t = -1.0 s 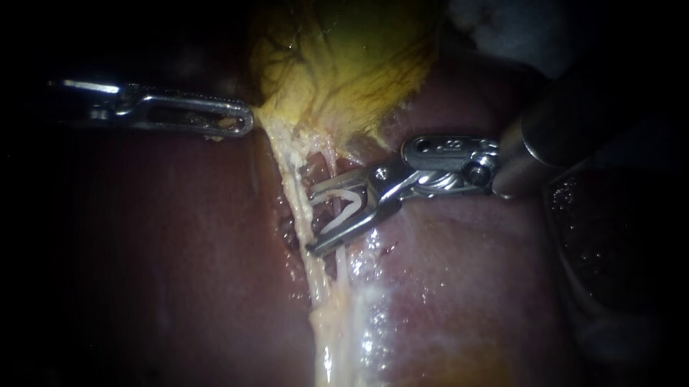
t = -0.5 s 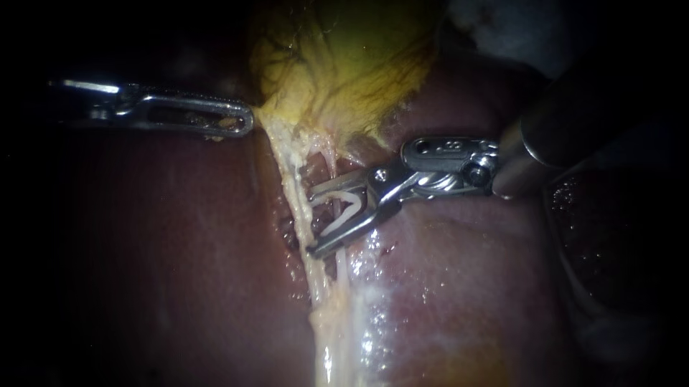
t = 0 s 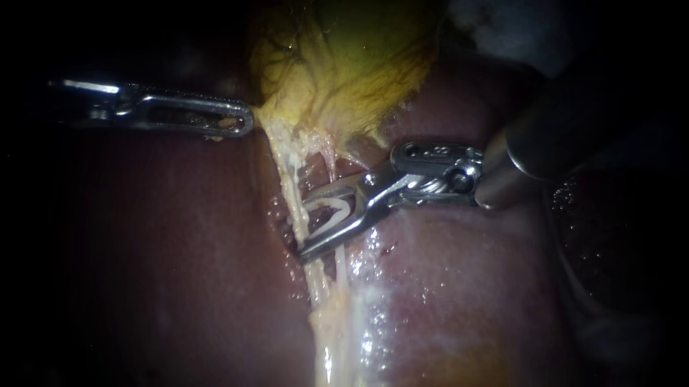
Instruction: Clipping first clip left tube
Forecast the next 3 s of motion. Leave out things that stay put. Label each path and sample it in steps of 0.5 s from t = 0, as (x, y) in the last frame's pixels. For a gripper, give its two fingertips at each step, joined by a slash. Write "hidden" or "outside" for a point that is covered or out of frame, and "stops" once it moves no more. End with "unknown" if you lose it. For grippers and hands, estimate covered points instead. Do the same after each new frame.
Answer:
white surgical clip: (324, 218) (306, 234) (294, 241) (291, 263) (299, 294) (292, 297) (289, 292)
right gripper: (293, 206)/(298, 257) (272, 226)/(284, 265) (258, 237)/(271, 269) (258, 262)/(269, 291) (265, 297)/(279, 326) (257, 306)/(265, 323) (254, 304)/(259, 317)

